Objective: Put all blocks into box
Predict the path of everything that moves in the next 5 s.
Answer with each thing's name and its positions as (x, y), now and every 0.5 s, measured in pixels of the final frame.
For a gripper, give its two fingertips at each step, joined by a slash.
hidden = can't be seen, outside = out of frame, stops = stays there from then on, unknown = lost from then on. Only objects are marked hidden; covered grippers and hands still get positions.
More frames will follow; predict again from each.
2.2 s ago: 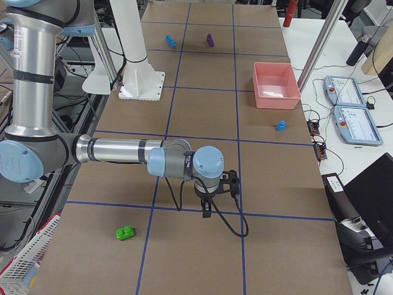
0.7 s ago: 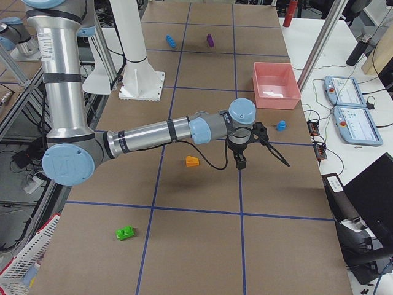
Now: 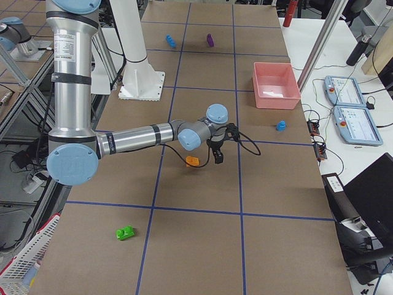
orange block: (192, 162) (192, 162) (192, 162) (194, 159) (196, 157) (204, 150) (223, 137) (236, 116) (249, 94) (258, 80) (263, 74)
robot's left gripper: outside/(227, 3) outside/(227, 3) outside/(227, 3) outside/(228, 2) outside/(227, 4) (229, 7)/(226, 11) (225, 19)/(218, 23) (220, 29)/(212, 32) (216, 34)/(207, 37) (215, 36)/(206, 39) (212, 39)/(204, 42)
robot's right gripper: (211, 147)/(218, 162) (200, 147)/(205, 162) (192, 153)/(196, 168) (188, 156)/(191, 169) (188, 158)/(189, 164) (198, 151)/(198, 156) (219, 134)/(221, 140) (234, 113)/(236, 118) (243, 94)/(246, 100) (251, 80)/(254, 86) (256, 74)/(259, 79)

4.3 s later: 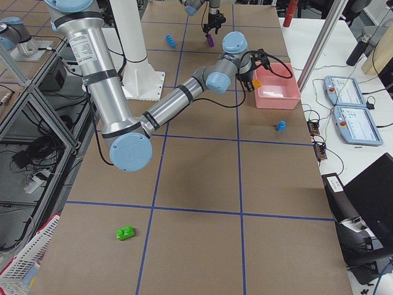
orange block: (255, 84) (260, 77) (265, 71) (271, 67) (278, 63) (284, 61) (276, 78) (271, 88) hidden hidden hidden
purple block: (210, 41) (210, 41) (210, 41) (211, 39) (212, 37) (214, 34) (221, 30) (233, 30) (250, 36) (267, 42) (273, 50)
robot's left gripper: (215, 36)/(206, 38) (213, 38)/(204, 41) (212, 40)/(204, 42) (209, 41)/(206, 42) (208, 39)/(206, 40) (212, 35)/(209, 36) (220, 30)/(217, 31) (229, 28)/(227, 29) (248, 31)/(247, 32) (265, 42)/(265, 44) (272, 58)/(272, 60)
robot's right gripper: (248, 86)/(251, 91) (254, 77)/(257, 82) (258, 72)/(261, 77) (264, 68)/(267, 74) (274, 64)/(277, 69) (275, 64)/(278, 68) (273, 69)/(276, 73) (273, 61)/(279, 71) (278, 81)/(284, 92) (285, 107)/(292, 118) (283, 113)/(289, 124)

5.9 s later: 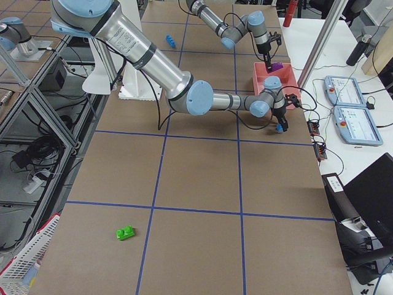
purple block: (275, 67) hidden hidden hidden (265, 82) (265, 82) (265, 82) (265, 82) (265, 82) hidden hidden
small blue block: (281, 127) (287, 117) (292, 108) (291, 90) (287, 73) (281, 73) hidden hidden hidden hidden hidden
robot's left gripper: (270, 69)/(270, 72) (271, 65)/(272, 71) (272, 57)/(274, 62) (270, 37)/(271, 41) (244, 23)/(243, 29) (214, 27)/(210, 32) (193, 32)/(187, 37) (181, 35)/(173, 39) (176, 36)/(168, 40) (174, 37)/(166, 41) (174, 39)/(166, 43)
robot's right gripper: (280, 122)/(285, 131) (283, 123)/(285, 127) (292, 110)/(294, 114) (298, 77)/(300, 81) (287, 70)/(289, 74) (283, 70)/(285, 75) (282, 63)/(287, 73) (284, 59)/(288, 71) (281, 53)/(285, 65) (266, 68)/(272, 78) (264, 79)/(273, 89)

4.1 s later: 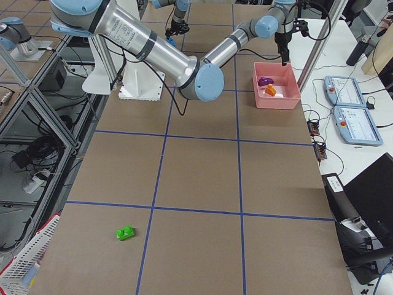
long blue block: (171, 41) (170, 41) (169, 42) (169, 42) (168, 39) (177, 31) (193, 27) (206, 27) (217, 30) (227, 32) (232, 33)
robot's left gripper: (175, 36)/(167, 40) (174, 38)/(166, 41) (174, 39)/(166, 43) (170, 42)/(167, 43) (168, 40)/(165, 42) (175, 33)/(173, 35) (191, 29)/(190, 30) (211, 28)/(211, 30) (224, 32)/(224, 34) (228, 34)/(228, 36) (230, 34)/(230, 36)
robot's right gripper: (278, 56)/(282, 67) (264, 71)/(271, 81) (264, 80)/(274, 90) (260, 91)/(271, 102) (251, 104)/(261, 117) (228, 139)/(237, 153) (203, 166)/(209, 182) (175, 186)/(181, 204) (149, 204)/(155, 223) (138, 217)/(143, 237) (135, 216)/(138, 237)

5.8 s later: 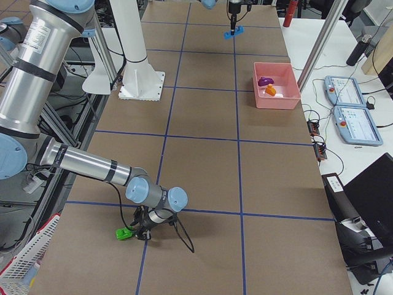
long blue block: (233, 33) (247, 40) (260, 47) (274, 55) (268, 79) hidden hidden hidden (270, 86) stops
green block: (125, 233) (136, 227) (146, 221) (156, 215) (197, 190) (231, 157) (264, 124) (278, 98) (287, 80) hidden hidden
robot's left gripper: (234, 35)/(234, 37) (246, 38)/(246, 40) (263, 48)/(264, 50) (271, 58)/(273, 60) (272, 57)/(275, 60) (271, 40)/(276, 46) (260, 23)/(262, 31) (250, 15)/(248, 24) (247, 14)/(245, 23) (246, 13)/(244, 22) (241, 13)/(238, 21)
robot's right gripper: (132, 225)/(134, 234) (134, 224)/(135, 231) (141, 215)/(142, 223) (167, 207)/(170, 214) (206, 186)/(209, 193) (247, 149)/(250, 155) (271, 114)/(273, 119) (287, 90)/(289, 95) (288, 70)/(289, 74) (282, 64)/(283, 72) (280, 59)/(284, 71)

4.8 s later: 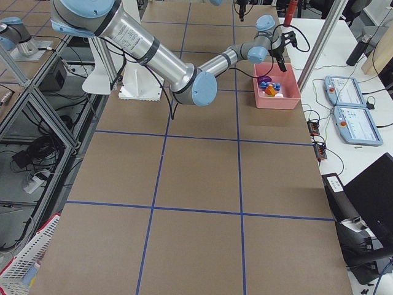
robot's left gripper: (244, 14)/(242, 22) (238, 11)/(234, 19) (235, 1)/(230, 8) outside outside outside stops
robot's right gripper: (281, 60)/(285, 71) (272, 68)/(277, 80) (260, 109)/(269, 121) (250, 146)/(259, 162) (225, 172)/(231, 192) (220, 177)/(224, 198) (219, 181)/(220, 203) (215, 187)/(214, 210) stops

